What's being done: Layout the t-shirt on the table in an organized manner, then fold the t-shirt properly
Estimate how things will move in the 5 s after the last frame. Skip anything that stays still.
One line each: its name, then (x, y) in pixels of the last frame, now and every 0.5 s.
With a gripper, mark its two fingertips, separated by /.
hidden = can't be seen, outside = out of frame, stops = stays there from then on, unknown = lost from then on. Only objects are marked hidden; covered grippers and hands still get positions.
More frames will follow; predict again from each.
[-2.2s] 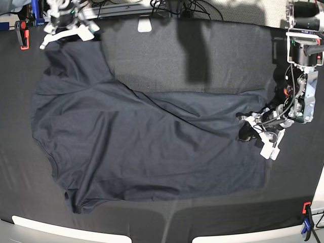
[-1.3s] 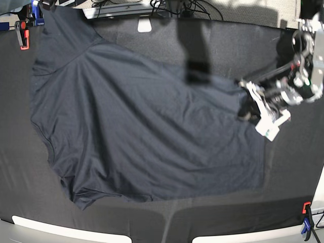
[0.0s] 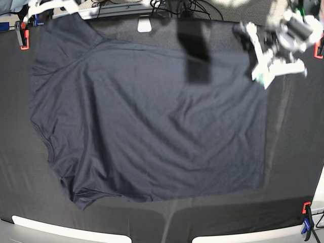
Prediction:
dark navy t-shirt: (140, 115) (143, 106) (142, 113) (146, 123) (150, 131) (151, 134) (153, 138) stops
robot's left gripper: (257, 65)/(256, 65) (253, 47)/(252, 46) (255, 82)/(254, 82) (261, 102)/(261, 102) (257, 114)/(257, 114) (261, 125)/(261, 124) (274, 125)/(274, 125) (271, 130)/(270, 130) (277, 132)/(265, 129) (279, 133)/(266, 129) (252, 106)/(243, 97)
robot's right gripper: (47, 18)/(47, 19) (42, 10)/(42, 10) (43, 57)/(43, 57) (50, 112)/(50, 113) (68, 135)/(68, 136) (77, 158)/(77, 158) (67, 165)/(66, 166) (86, 165)/(86, 166) (91, 173)/(82, 178) (98, 189)/(86, 194) (83, 168)/(71, 178)

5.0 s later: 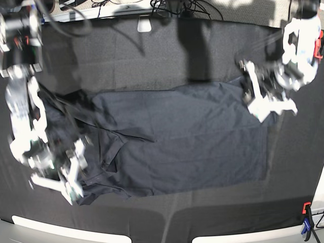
dark navy t-shirt: (154, 139) (154, 139) (154, 139) (154, 139) (154, 139) (154, 139) (154, 138) (154, 136) (155, 128) (154, 110) (153, 93)
robot's left gripper: (252, 106)/(243, 97) (258, 85)/(247, 76) (255, 80)/(248, 72) (253, 76)/(252, 76) (252, 76)/(252, 75) (252, 76)/(252, 75) (252, 76)/(252, 75) (252, 75)/(252, 75) (269, 63)/(268, 63) (275, 57)/(275, 56) (274, 41)/(274, 41)
robot's right gripper: (83, 168)/(71, 178) (88, 146)/(77, 157) (88, 146)/(77, 157) (87, 103)/(79, 115) (66, 94)/(61, 107) (70, 103)/(65, 115) (72, 99)/(68, 107) (72, 103)/(72, 103) (63, 93)/(62, 93) (62, 58)/(62, 59) (64, 38)/(64, 38)

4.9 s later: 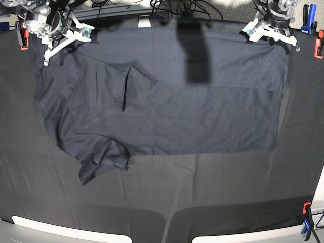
dark navy t-shirt: (153, 94) (153, 91) (153, 88) stops
robot's left gripper: (274, 41)/(274, 41) (274, 41)/(274, 41) (274, 34)/(274, 34) (277, 37)/(273, 31) (297, 30)/(288, 21) (307, 87)/(298, 80) (278, 145)/(265, 139) (279, 146)/(269, 142) (272, 144)/(263, 143) (260, 142)/(253, 141) (253, 142)/(252, 142)
robot's right gripper: (64, 38)/(64, 38) (64, 38)/(64, 38) (64, 31)/(64, 32) (63, 28)/(61, 36) (76, 17)/(74, 28) (104, 54)/(98, 65) (80, 93)/(71, 101) (87, 92)/(78, 100) (92, 88)/(82, 95) (92, 88)/(82, 95) (87, 110)/(76, 115)

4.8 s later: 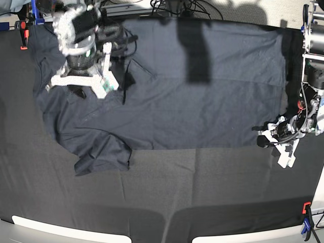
dark navy t-shirt: (153, 87) (153, 87) (153, 87) (153, 87) (153, 87) (153, 87) (153, 87) (153, 87) (153, 87) (154, 84) (155, 79)
robot's left gripper: (258, 142)/(257, 142) (251, 142)/(250, 142) (251, 142)/(250, 141) (251, 141)/(250, 141) (251, 141)/(250, 141) (251, 141)/(250, 141) (251, 141)/(250, 141) (251, 141)/(250, 141) (250, 142)/(250, 142) (241, 135)/(240, 135) (258, 128)/(257, 127)
robot's right gripper: (93, 90)/(83, 98) (72, 155)/(62, 156) (69, 174)/(60, 173) (88, 174)/(79, 174) (89, 173)/(78, 174) (84, 173)/(69, 174) (89, 161)/(75, 162) (82, 165)/(81, 165) (91, 171)/(90, 171) (89, 150)/(88, 150) (68, 114)/(68, 114)

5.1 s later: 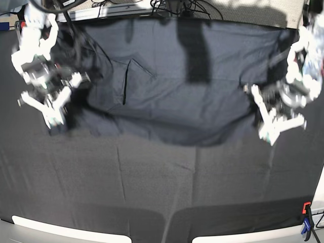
dark navy t-shirt: (155, 78) (154, 65) (154, 64) (154, 63) stops
robot's left gripper: (259, 121)/(258, 120) (267, 92)/(266, 91) (262, 84)/(262, 83) (266, 82)/(266, 82) (270, 79)/(269, 78) (271, 76)/(271, 76) stops
robot's right gripper: (65, 107)/(65, 107) (46, 97)/(46, 97) (50, 84)/(50, 84) (51, 80)/(50, 81) (43, 83)/(43, 83) (48, 78)/(42, 80) (62, 98)/(45, 104) (99, 102)/(85, 107) (100, 98)/(93, 101) (96, 96)/(96, 96) (109, 49)/(108, 49)

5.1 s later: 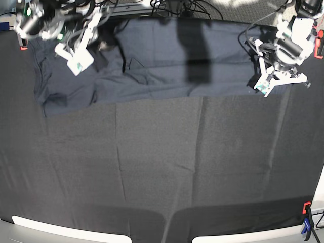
robot's left gripper: (271, 77)/(270, 76) (271, 77)/(270, 76) (267, 65)/(258, 56) (293, 68)/(286, 57) (262, 65)/(257, 52) (264, 75)/(258, 64) (265, 58)/(260, 49) (264, 68)/(258, 59) (262, 46)/(260, 44) (282, 38)/(281, 37) (279, 51)/(279, 50)
robot's right gripper: (112, 43)/(111, 44) (117, 33)/(107, 41) (117, 33)/(107, 41) (118, 38)/(108, 46) (118, 47)/(108, 55) (118, 47)/(108, 55) (118, 47)/(108, 55) (118, 47)/(108, 55) (118, 46)/(108, 55) (106, 45)/(96, 53) (84, 62)/(73, 68)

